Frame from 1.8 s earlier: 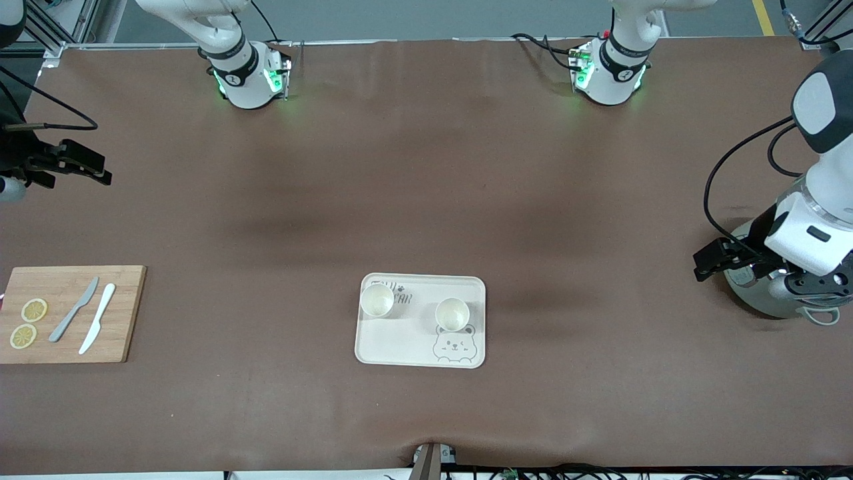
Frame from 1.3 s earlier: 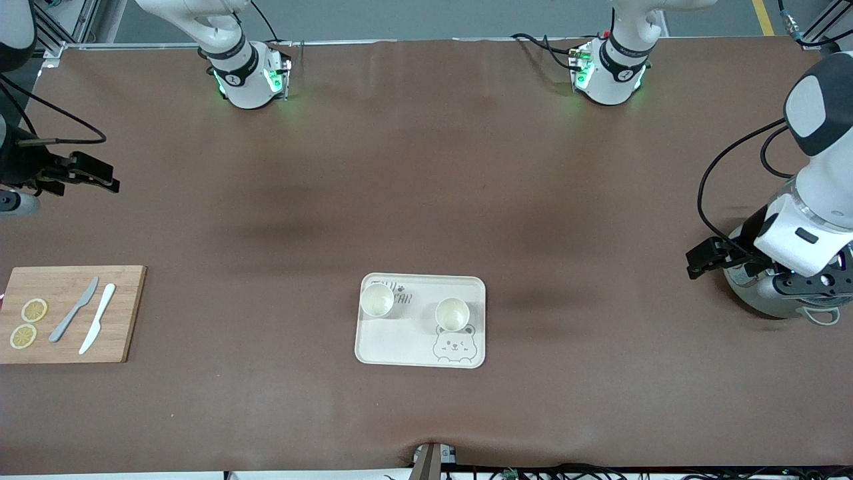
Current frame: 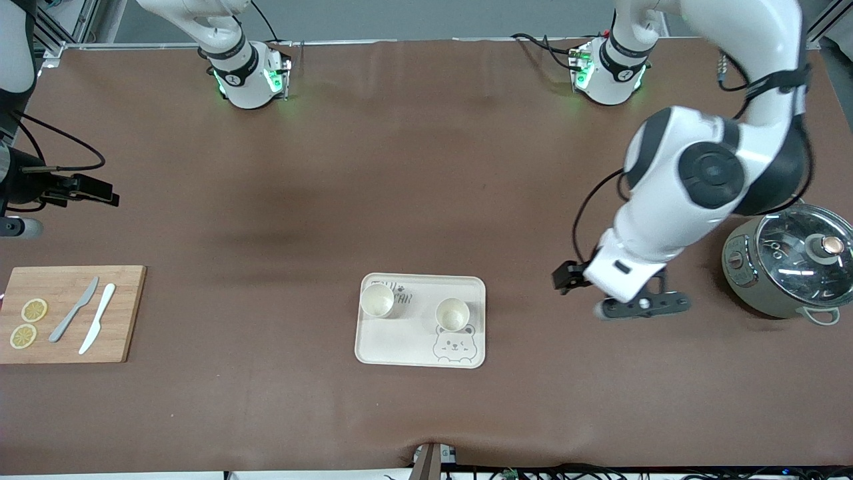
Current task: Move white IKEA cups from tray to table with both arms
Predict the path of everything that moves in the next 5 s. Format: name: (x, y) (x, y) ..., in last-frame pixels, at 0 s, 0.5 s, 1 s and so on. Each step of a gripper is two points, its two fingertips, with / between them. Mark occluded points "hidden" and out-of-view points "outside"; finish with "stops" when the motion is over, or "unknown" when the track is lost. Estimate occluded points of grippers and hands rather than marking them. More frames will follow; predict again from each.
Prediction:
robot's left gripper: (562, 291)/(610, 287) (512, 305)/(556, 301) (467, 312)/(507, 308) (460, 321)/(499, 317) (457, 327)/(494, 323) (445, 323)/(482, 321) (449, 324)/(486, 323) (449, 324)/(486, 322) (453, 319)/(489, 317) (454, 320)/(490, 318) (461, 322)/(481, 321)
robot's right gripper: (69, 202)/(117, 201) (69, 206)/(115, 206) (86, 214)/(129, 215) (113, 228)/(154, 227) (144, 236)/(183, 237) (171, 247)/(209, 251) (194, 247)/(231, 255) (215, 248)/(251, 258) (242, 247)/(278, 262) (265, 258)/(299, 274) (302, 260)/(334, 279)

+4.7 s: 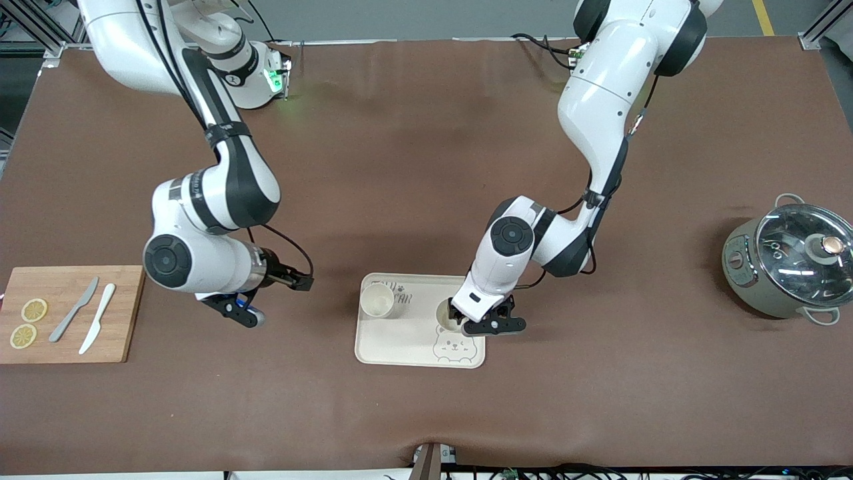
white cup: (378, 300) (378, 300) (378, 300) (378, 300) (378, 300) (379, 300) (381, 299) (381, 297) (368, 297) (340, 295) (291, 288)
white cup: (452, 315) (455, 316) (457, 319) (460, 315) (475, 307) (499, 300) (532, 296) (568, 292) (598, 286) (606, 285) (607, 284)
robot's left gripper: (458, 321)/(487, 320) (463, 322)/(478, 321) (468, 321)/(470, 321) (472, 316)/(473, 316) (485, 308)/(486, 307) (513, 301)/(515, 300) (546, 297)/(548, 297) (583, 292)/(585, 292) (622, 286)/(624, 286) stops
robot's right gripper: (275, 261)/(309, 278) (311, 260)/(343, 279) (331, 268)/(361, 289) (345, 277)/(373, 299) (352, 273)/(380, 294) (361, 280)/(379, 294) (370, 284)/(376, 289) (373, 288)/(374, 289) (363, 290)/(363, 291) (331, 291)/(332, 292) (274, 285)/(275, 285)

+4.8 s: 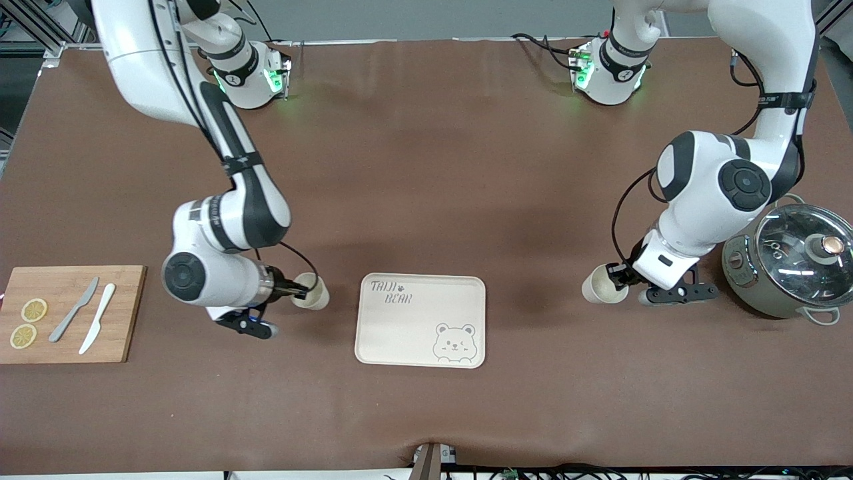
white cup: (309, 291) (264, 284) (227, 284) (201, 282) (189, 283) stops
robot's left gripper: (617, 288)/(619, 288) (622, 287)/(624, 287) (623, 289)/(624, 289) (617, 295)/(618, 295) (615, 297)/(616, 297) (613, 299)/(614, 299) (605, 302)/(623, 301) (607, 305)/(643, 303) (629, 287)/(672, 285) (649, 274)/(695, 271) (652, 273)/(698, 267)
robot's right gripper: (298, 287)/(299, 288) (250, 282)/(251, 282) (211, 284)/(212, 284) (177, 283)/(178, 283) (174, 284)/(175, 283) (176, 283)/(177, 283) (170, 284)/(182, 282) (153, 286)/(185, 283) (141, 290)/(175, 286) (116, 291)/(152, 286) (77, 298)/(120, 293)

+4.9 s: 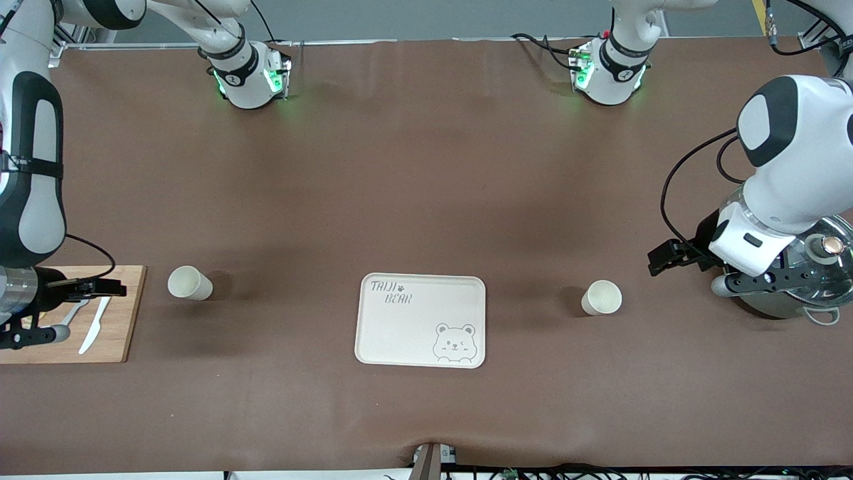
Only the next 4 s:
robot's left gripper: (653, 272)/(698, 268) (651, 274)/(696, 267) (674, 279)/(719, 271) (681, 282)/(727, 274) (681, 282)/(727, 274) (680, 281)/(726, 273) (692, 260)/(740, 256) (714, 246)/(765, 240) (715, 246)/(766, 240)
robot's right gripper: (81, 297)/(123, 292) (49, 305)/(97, 299) (33, 292)/(84, 285) (13, 277)/(69, 269) (10, 241)/(66, 240) (17, 209)/(72, 210) (24, 181)/(77, 184) (39, 178)/(92, 180) (48, 179)/(101, 180)

